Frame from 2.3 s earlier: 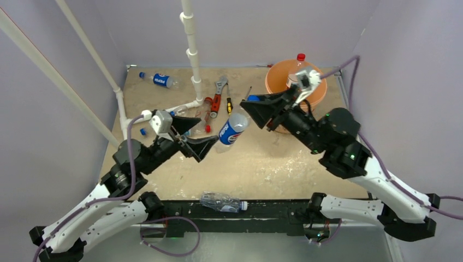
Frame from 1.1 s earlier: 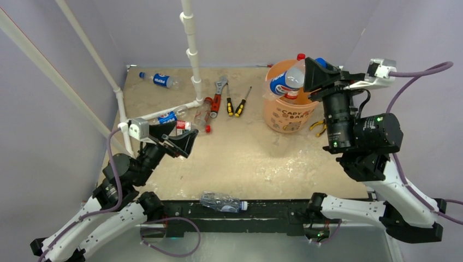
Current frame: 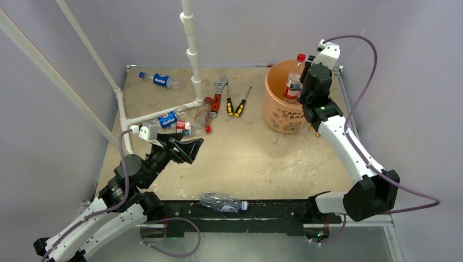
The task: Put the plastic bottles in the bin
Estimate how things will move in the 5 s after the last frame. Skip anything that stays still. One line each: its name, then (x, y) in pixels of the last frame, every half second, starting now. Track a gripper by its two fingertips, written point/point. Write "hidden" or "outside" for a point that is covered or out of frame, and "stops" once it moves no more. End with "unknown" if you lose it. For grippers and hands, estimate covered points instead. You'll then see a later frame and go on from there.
Pepsi bottle with blue cap: (302, 87) (300, 87) (296, 83) (287, 79) (284, 84) (280, 87) (279, 89) (283, 90) (286, 91) (288, 94) (290, 96)
robot's left gripper: (185, 132)/(202, 138) (188, 133)/(206, 139) (192, 133)/(210, 138) (195, 134)/(212, 139) (198, 134)/(215, 139) (199, 133)/(217, 138) (199, 133)/(217, 138) (201, 135)/(217, 139) (199, 135)/(216, 139) (191, 131)/(210, 133) (172, 148)/(188, 137)
robot's right gripper: (311, 66)/(319, 68) (309, 69)/(317, 71) (308, 55)/(315, 57) (291, 61)/(297, 63) (286, 67)/(293, 69) (283, 67)/(290, 68) (286, 72)/(292, 73) (280, 76)/(298, 81) (299, 50)/(322, 57) (303, 91)/(324, 90) (282, 135)/(297, 126)

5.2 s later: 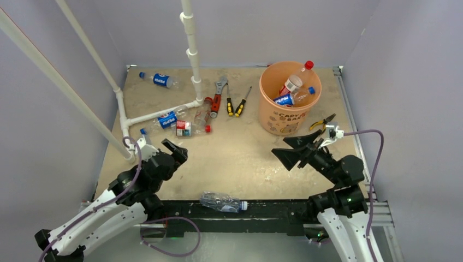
clear bottle with white cap: (223, 203) (223, 203) (223, 203) (223, 203) (223, 203) (223, 203) hidden hidden hidden hidden (231, 182)
robot's left gripper: (169, 163)/(186, 150) (181, 183)/(200, 171) (196, 185)/(213, 181) (210, 178)/(226, 184) (215, 191)/(233, 205) (220, 194)/(236, 212) (220, 187)/(236, 203) (223, 176)/(240, 189) (227, 176)/(241, 188) (223, 178)/(235, 186) (232, 174)/(241, 183)
robot's right gripper: (273, 148)/(284, 138) (265, 159)/(274, 153) (253, 174)/(259, 169) (252, 176)/(259, 170) (246, 189)/(253, 183) (249, 181)/(256, 174) (251, 179)/(258, 173) (253, 177)/(261, 171) (256, 175)/(265, 169) (256, 173)/(265, 168) (252, 172)/(258, 165)

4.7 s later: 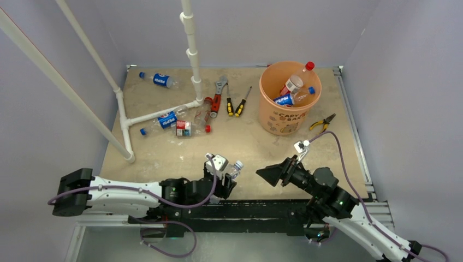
clear bottle with white cap: (226, 182) (234, 182) (236, 183) (236, 183) (236, 183) (243, 174) (284, 121) (287, 87) (296, 77) (293, 83) (286, 92)
robot's left gripper: (224, 174)/(236, 182) (237, 176)/(246, 187) (239, 178)/(247, 189) (240, 177)/(247, 188) (240, 177)/(247, 188) (236, 173)/(248, 188) (210, 158)/(222, 168) (215, 163)/(231, 173) stops
robot's right gripper: (257, 171)/(265, 168) (248, 172)/(254, 164) (250, 166)/(255, 158) (249, 168)/(254, 162) (248, 170)/(251, 164) (249, 170)/(250, 168) (300, 115)/(304, 113) (296, 73)/(305, 75) (307, 57)/(314, 60) (301, 67)/(308, 69) (289, 78)/(295, 80)

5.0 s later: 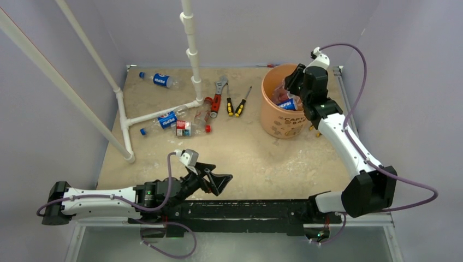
small bottle with wide red cap: (203, 114) (203, 114) (203, 114) (203, 114) (203, 114) (203, 114) hidden hidden hidden hidden (246, 165)
robot's left gripper: (217, 165)/(232, 175) (217, 164)/(233, 174) (219, 164)/(236, 174) (216, 156)/(236, 164) (201, 133)/(225, 132) (200, 119)/(221, 113) (195, 115)/(215, 112) (198, 117)/(215, 115) (200, 119)/(210, 118) (222, 126)/(231, 128) (244, 168)/(247, 177)
robot's right gripper: (288, 78)/(295, 80) (286, 87)/(292, 89) (283, 89)/(296, 93) (292, 63)/(313, 70) (278, 117)/(293, 110) (278, 133)/(291, 122) (279, 137)/(292, 126) (279, 137)/(293, 126) (280, 135)/(294, 124) (277, 131)/(289, 119) (268, 140)/(276, 128)

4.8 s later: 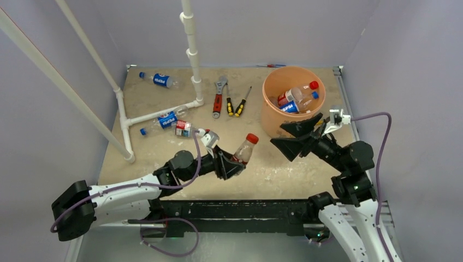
small bottle with wide red cap: (243, 154) (247, 167) (247, 165) (247, 163) (246, 161) (265, 133) (284, 104) hidden hidden hidden hidden
robot's left gripper: (239, 158)/(245, 164) (247, 168)/(249, 178) (249, 166)/(251, 176) (247, 165)/(250, 175) (243, 160)/(249, 176) (212, 144)/(224, 156) (207, 151)/(224, 156) (204, 153)/(222, 156) (205, 154)/(223, 157) (207, 150)/(226, 153) (185, 151)/(205, 144)
robot's right gripper: (272, 137)/(281, 124) (266, 144)/(272, 132) (253, 158)/(256, 145) (250, 150)/(252, 144) (249, 149)/(251, 143) (310, 79)/(319, 78) (299, 71)/(309, 73) (290, 78)/(299, 81) (286, 83)/(298, 88) (292, 77)/(313, 85) (283, 98)/(301, 96)

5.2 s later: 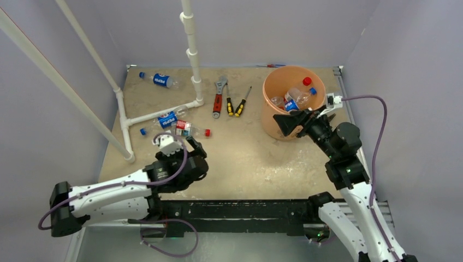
red-label water bottle: (189, 130) hidden (189, 130) (189, 130) (190, 134) (201, 134) (204, 130) (207, 126) stops
robot's left gripper: (179, 153)/(199, 143) (183, 142)/(201, 127) (180, 140)/(191, 123) (183, 140)/(193, 125) (188, 139)/(195, 131) (202, 138)/(210, 131) (216, 128)/(223, 128) (216, 122)/(220, 127) (214, 124)/(215, 129) (211, 126)/(211, 132) (212, 126)/(211, 133)
robot's right gripper: (276, 114)/(291, 110) (282, 120)/(297, 115) (283, 123)/(298, 118) (282, 126)/(296, 121) (279, 130)/(291, 123) (273, 138)/(280, 126) (261, 145)/(267, 134) (233, 163)/(238, 151) (220, 159)/(224, 147) (215, 154)/(217, 146) (211, 151)/(212, 149)

